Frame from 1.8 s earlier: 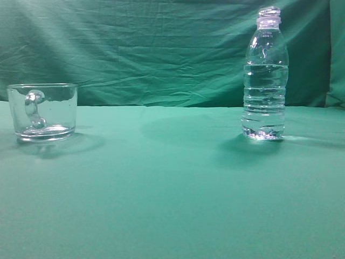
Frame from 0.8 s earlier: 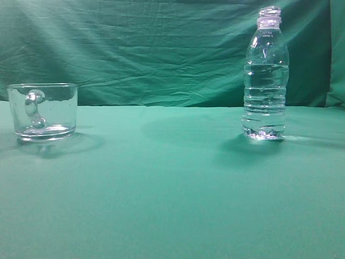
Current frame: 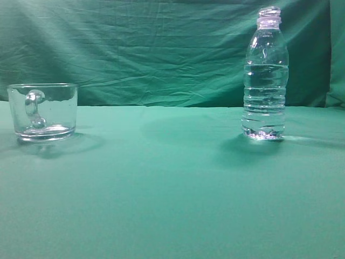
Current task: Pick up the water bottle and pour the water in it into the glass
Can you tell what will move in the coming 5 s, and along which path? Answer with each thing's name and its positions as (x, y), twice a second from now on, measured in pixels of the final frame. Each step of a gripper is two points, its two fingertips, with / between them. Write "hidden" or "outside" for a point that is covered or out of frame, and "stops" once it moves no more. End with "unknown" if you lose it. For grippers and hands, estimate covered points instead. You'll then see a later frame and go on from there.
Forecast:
clear plastic water bottle: (265, 76) (265, 76) (265, 76) (265, 76) (265, 76) (265, 75) (266, 75) (266, 75) (267, 69) (260, 44) (220, 22)
robot's right gripper: outside outside (291, 11)/(330, 30) (260, 60)/(296, 74) (240, 80)/(271, 89) (240, 81)/(265, 87) (242, 84)/(262, 89) (242, 84)/(262, 89) (244, 86)/(260, 89) (245, 61)/(260, 61) (207, 30)/(221, 26)

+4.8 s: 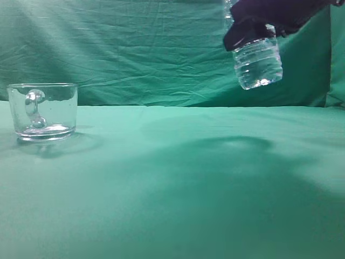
clear plastic water bottle: (247, 28) (190, 15) (143, 43) (112, 53) (104, 56) (101, 57) (101, 59) (105, 61) (109, 45) (114, 25) (118, 4)
robot's right gripper: (234, 46)/(249, 44) (179, 24)/(192, 19) (137, 60)/(148, 51) (108, 73)/(115, 61) (102, 75)/(104, 60) (100, 77)/(98, 61) (106, 79)/(101, 62) (111, 78)/(106, 62) (111, 78)/(106, 62) (105, 77)/(111, 64) (97, 15)/(114, 15)

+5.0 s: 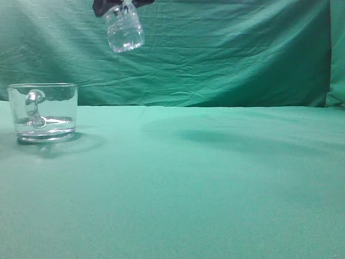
clear plastic water bottle: (118, 4) (182, 1) (257, 5) (283, 14) (280, 23) (279, 26) (276, 29) (264, 52) (251, 76) (253, 76) (255, 76)
robot's right gripper: (97, 15)/(114, 15) outside (245, 4)/(264, 5) (273, 51)/(290, 50) (271, 61)/(287, 59) (258, 42)/(273, 43) (255, 42)/(270, 43) (237, 72)/(250, 73) (230, 87)/(244, 88) (225, 79)/(249, 82) (251, 25)/(279, 34)

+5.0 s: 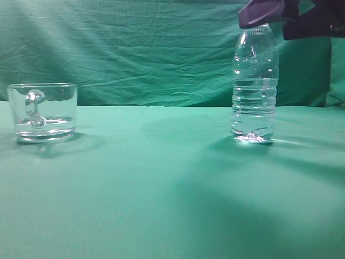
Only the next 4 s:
robot's right gripper: (251, 25)/(279, 34) outside outside stops

